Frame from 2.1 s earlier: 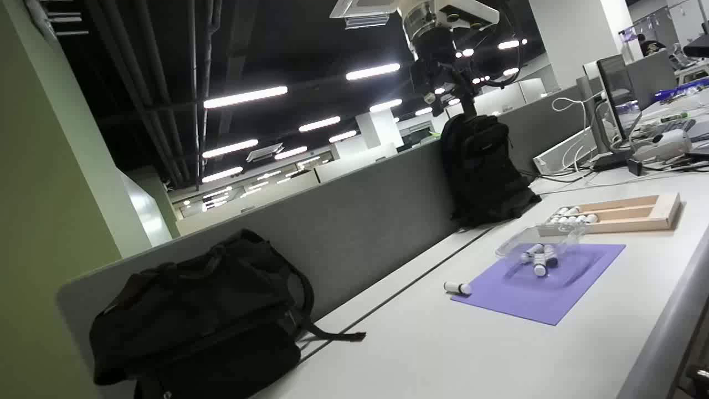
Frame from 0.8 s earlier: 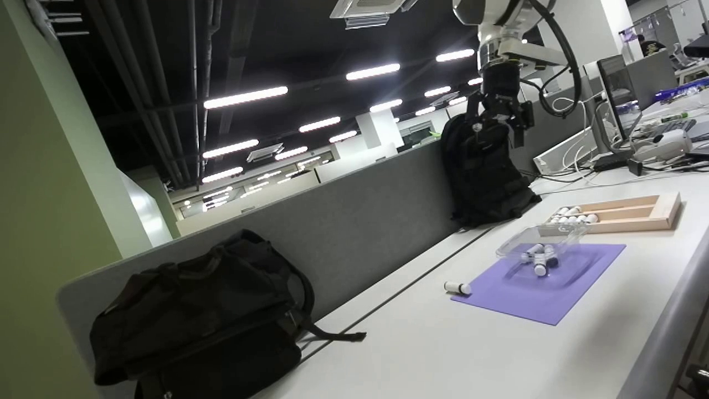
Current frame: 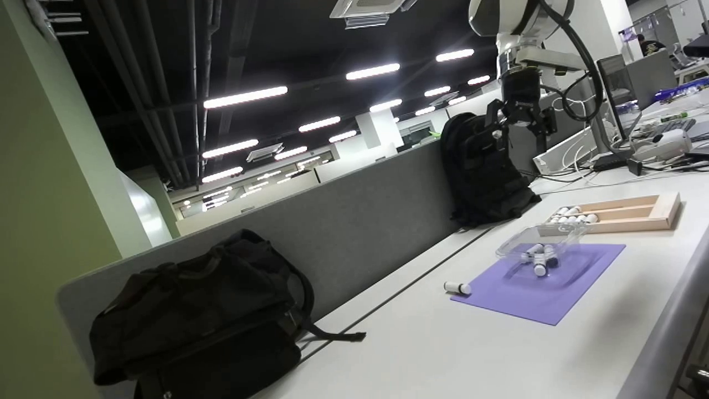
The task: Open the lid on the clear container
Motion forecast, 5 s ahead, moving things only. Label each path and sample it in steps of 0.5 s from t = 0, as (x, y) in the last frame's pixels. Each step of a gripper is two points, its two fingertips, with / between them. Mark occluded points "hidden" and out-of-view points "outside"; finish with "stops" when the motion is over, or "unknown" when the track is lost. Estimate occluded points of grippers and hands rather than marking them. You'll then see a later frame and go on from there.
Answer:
gripper: (540, 153)/(504, 149) (567, 168)/(531, 159) (571, 188)/(537, 174) (585, 201)/(549, 191) (590, 211)/(552, 202) (590, 216)/(552, 207) (588, 219)/(550, 210) (582, 218)/(546, 208) (585, 216)/(549, 205) (591, 216)/(553, 207) (588, 219)/(550, 211)

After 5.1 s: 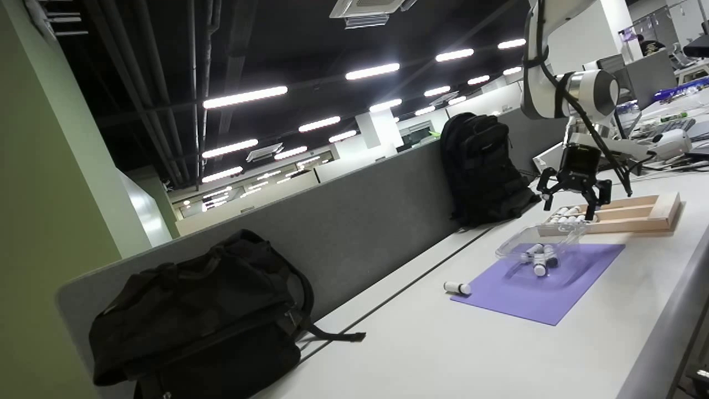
gripper: (588, 220)/(550, 211) (589, 221)/(550, 213) (584, 222)/(546, 214) (574, 221)/(539, 209) (558, 204)/(527, 189) (545, 186)/(517, 171) (546, 190)/(518, 173) (571, 217)/(537, 205) (578, 230)/(542, 220) (577, 227)/(541, 217) (578, 212)/(543, 203)

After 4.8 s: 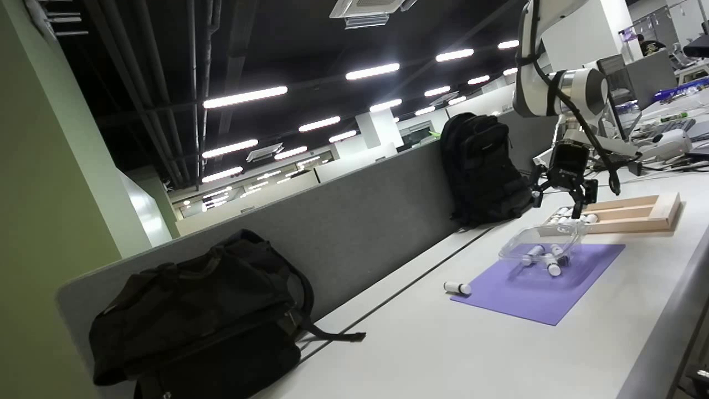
clear plastic container with hinged lid: (543, 249) (543, 249) (543, 249) (543, 249) (543, 249) (543, 249) (543, 247) (542, 245) (541, 243) (538, 239) (535, 238)
gripper: (575, 219)/(540, 209) (587, 212)/(551, 204) (591, 218)/(554, 210) (590, 221)/(554, 214) (588, 224)/(552, 216) (578, 223)/(543, 214) (569, 222)/(537, 211) (559, 219)/(529, 206) (548, 212)/(520, 197) (536, 207)/(509, 190) (523, 203)/(495, 185)

